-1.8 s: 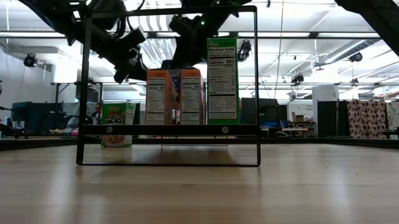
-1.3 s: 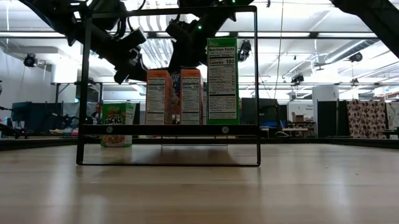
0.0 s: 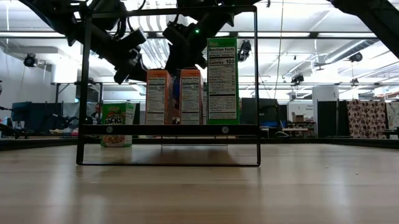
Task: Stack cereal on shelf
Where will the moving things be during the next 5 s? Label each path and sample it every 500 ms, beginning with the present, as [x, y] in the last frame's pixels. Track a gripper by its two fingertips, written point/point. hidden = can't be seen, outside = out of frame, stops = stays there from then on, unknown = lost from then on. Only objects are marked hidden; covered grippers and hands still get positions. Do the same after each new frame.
robot's left gripper: [155, 82]/[155, 82] [154, 81]/[154, 81] [152, 73]/[152, 73] [153, 79]/[153, 79] [153, 90]/[153, 90] [155, 94]/[155, 94] [157, 89]/[157, 89] [163, 74]/[163, 74] [169, 82]/[169, 82] [170, 82]/[170, 82] [170, 77]/[170, 77]
robot's right gripper: [165, 73]/[171, 77] [167, 64]/[173, 68] [185, 55]/[187, 57] [195, 60]/[195, 60] [197, 58]/[197, 58] [197, 61]/[197, 61] [198, 62]/[198, 62] [199, 65]/[199, 65] stops

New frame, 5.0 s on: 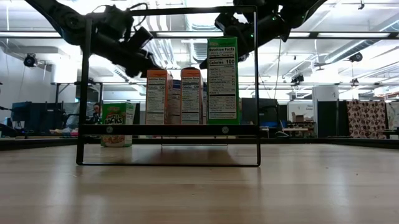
robot's left gripper: [170, 77]/[170, 77] [168, 83]/[168, 83] [168, 83]/[168, 83] [167, 78]/[167, 78] [155, 82]/[155, 82] [160, 95]/[160, 95] [161, 95]/[161, 95] [162, 65]/[162, 65] [174, 72]/[174, 72] [177, 82]/[177, 82] [177, 84]/[177, 84]

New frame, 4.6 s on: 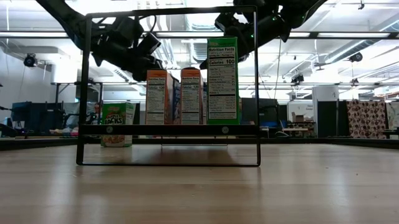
robot's left gripper: [177, 83]/[177, 83] [177, 84]/[177, 84] [176, 83]/[176, 83] [175, 77]/[175, 77] [166, 66]/[166, 66] [159, 65]/[159, 65] stops
robot's right gripper: [200, 66]/[200, 66] [200, 66]/[200, 66] [200, 66]/[200, 66] [199, 65]/[199, 65] [203, 66]/[203, 66] [203, 76]/[203, 76] [204, 81]/[204, 81] [204, 85]/[204, 85] [202, 83]/[202, 83] [191, 80]/[191, 80] [191, 84]/[191, 84]

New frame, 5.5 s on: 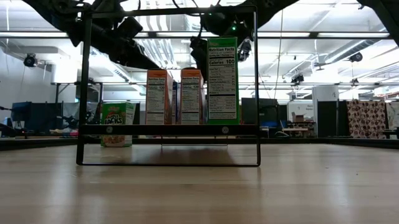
robot's right gripper: [190, 86]/[190, 86] [189, 86]/[189, 86] [190, 79]/[190, 79] [203, 75]/[203, 75] [207, 80]/[207, 80] [211, 83]/[211, 83] stops

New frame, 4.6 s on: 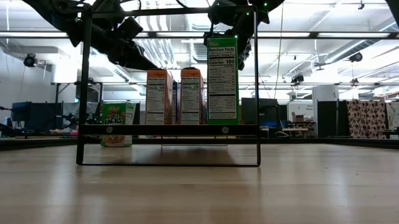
robot's left gripper: [157, 71]/[157, 71] [157, 71]/[157, 71] [157, 71]/[157, 71] [157, 71]/[157, 71] [157, 67]/[157, 67] [156, 33]/[156, 33] outside outside outside outside outside
robot's right gripper: [212, 85]/[212, 85] [212, 85]/[212, 85] [212, 84]/[212, 84] [210, 68]/[210, 68] [210, 29]/[210, 29] outside outside outside outside outside outside

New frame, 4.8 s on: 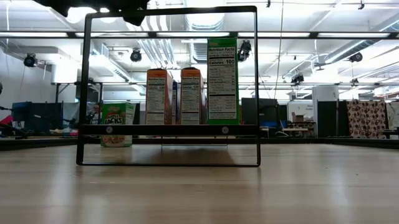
green Apple Jacks box: hidden hidden hidden hidden hidden hidden hidden [344, 9] [295, 6] [233, 2] [212, 6]

